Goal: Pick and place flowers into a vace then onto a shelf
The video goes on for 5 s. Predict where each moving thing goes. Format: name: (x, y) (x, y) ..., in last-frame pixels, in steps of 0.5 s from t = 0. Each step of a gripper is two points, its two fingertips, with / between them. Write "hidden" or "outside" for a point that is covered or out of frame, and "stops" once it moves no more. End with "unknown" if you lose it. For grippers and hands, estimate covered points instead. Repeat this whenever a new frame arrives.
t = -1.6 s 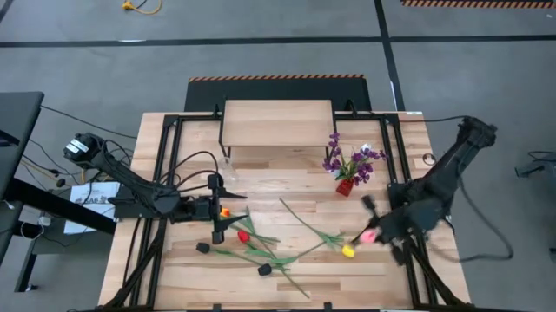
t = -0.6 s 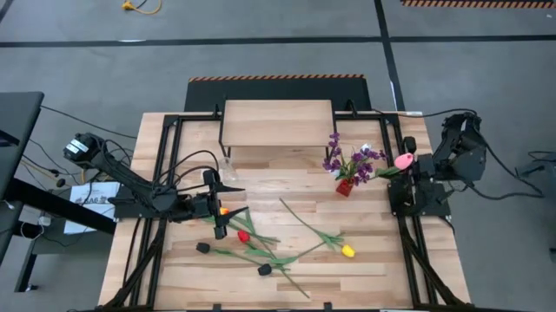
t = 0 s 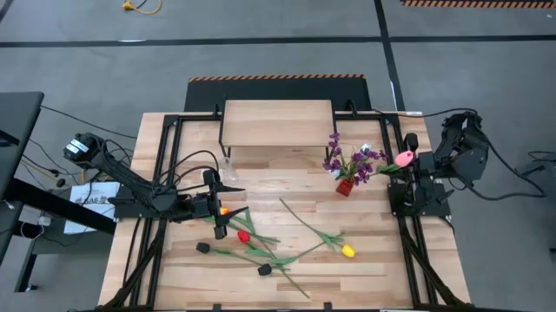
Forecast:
pink tulip: (390, 168) (387, 168) (383, 167) (382, 166) (381, 165) (378, 167) (376, 170) (371, 172) (366, 173) (363, 177) (364, 179)
robot's right gripper: (380, 171)/(379, 171) (377, 170)/(377, 169) (373, 170)/(373, 170) (373, 169)/(373, 169) (372, 167)/(372, 166) (369, 171)/(369, 171) (366, 175)/(366, 175) (361, 175)/(361, 174) (358, 176)/(358, 176) (356, 178)/(356, 177) (355, 182)/(357, 177)

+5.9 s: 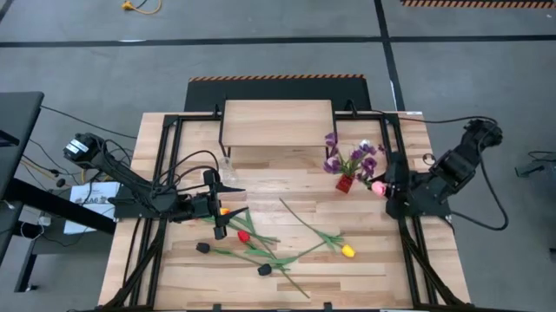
robot's left gripper: (246, 191)/(249, 207) (246, 191)/(248, 207) (244, 189)/(247, 206) (227, 184)/(230, 202) (202, 184)/(202, 202) (197, 193)/(194, 211) stops
robot's right gripper: (368, 188)/(369, 182) (376, 190)/(378, 178) (390, 207)/(392, 197) (392, 212)/(394, 205) (376, 231)/(378, 223) (375, 265)/(379, 259) (342, 275)/(346, 269) (336, 265)/(339, 260) (338, 250)/(340, 246) stops

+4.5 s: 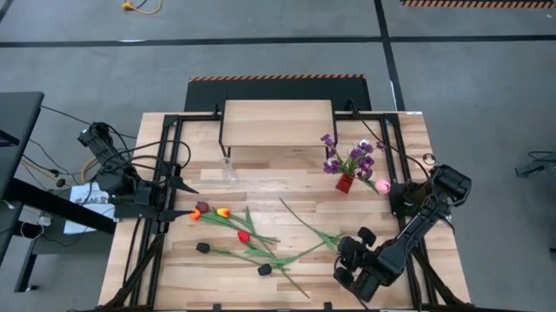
yellow tulip: (325, 236) (322, 236) (323, 239) (324, 242) (325, 245) (319, 251) (318, 253) (318, 253) (318, 256) (318, 257) (316, 250)
robot's left gripper: (199, 195)/(196, 212) (199, 195)/(195, 212) (199, 195)/(195, 212) (199, 195)/(195, 212) (211, 198)/(209, 214) (242, 214)/(240, 230) (263, 231)/(260, 245) (297, 248)/(293, 262) (305, 239)/(303, 253) (304, 246)/(302, 255) (300, 248)/(300, 248)
robot's right gripper: (338, 253)/(341, 249) (337, 252)/(339, 248) (340, 250)/(340, 250) (343, 252)/(343, 252) (339, 260)/(339, 260) (333, 260)/(333, 260) (334, 260)/(334, 260) (333, 261)/(333, 261) (332, 263)/(332, 263) (332, 262)/(332, 262) (327, 260)/(328, 254)

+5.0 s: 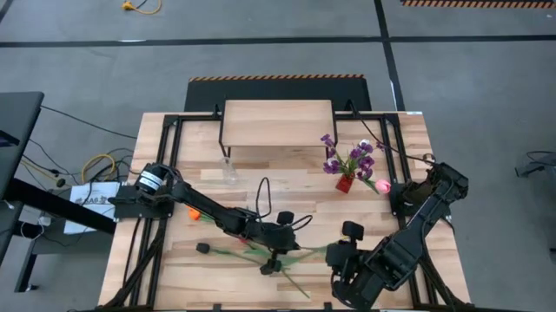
yellow tulip: (316, 250) (314, 253) (297, 266) (264, 288) (269, 295) (271, 297) (276, 300) (275, 298) stops
robot's left gripper: (300, 248)/(300, 248) (287, 246)/(287, 246) (279, 260)/(279, 260) (272, 282)/(272, 282) stops
robot's right gripper: (327, 260)/(328, 254) (344, 276)/(345, 259) (360, 275)/(363, 257) (324, 245)/(332, 232) (287, 276)/(291, 262) (269, 286)/(271, 271) (270, 302)/(270, 286) (277, 300)/(277, 284) (265, 300)/(264, 285) (267, 303)/(265, 290) (266, 293)/(266, 292)

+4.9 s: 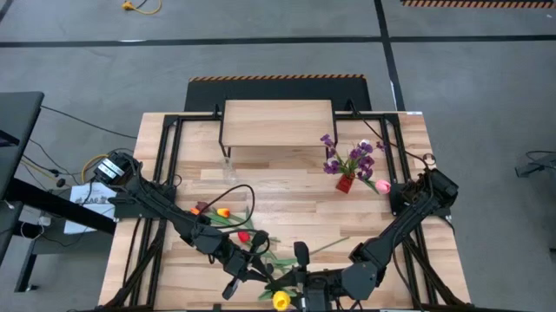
yellow tulip: (276, 296) (279, 294) (322, 239) (362, 190) (374, 170) (369, 166) (369, 163) (372, 160) (370, 161) stops
robot's left gripper: (274, 283)/(274, 283) (277, 266)/(275, 270) (259, 242)/(253, 257) (242, 232)/(236, 247) (233, 226)/(228, 241) stops
robot's right gripper: (266, 295)/(266, 289) (269, 286)/(269, 286) (299, 244)/(299, 244) (357, 175)/(357, 175) (362, 174)/(362, 174) (357, 163)/(357, 163) (363, 156)/(363, 156) stops

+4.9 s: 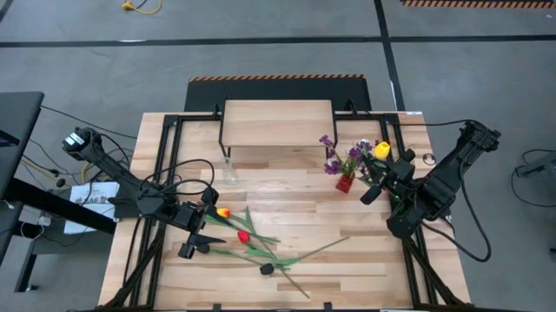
yellow tulip: (368, 163) (365, 165) (363, 165) (362, 164) (361, 165) (358, 164) (356, 165) (357, 168) (360, 172) stops
robot's right gripper: (363, 155)/(363, 155) (358, 159)/(358, 159) (357, 159)/(358, 159) (357, 157)/(357, 157) (355, 160)/(355, 160) (354, 160)/(354, 160) (353, 164)/(353, 164) (352, 165)/(352, 165) (348, 172)/(354, 166) (356, 178)/(361, 170) (358, 173)/(362, 167)

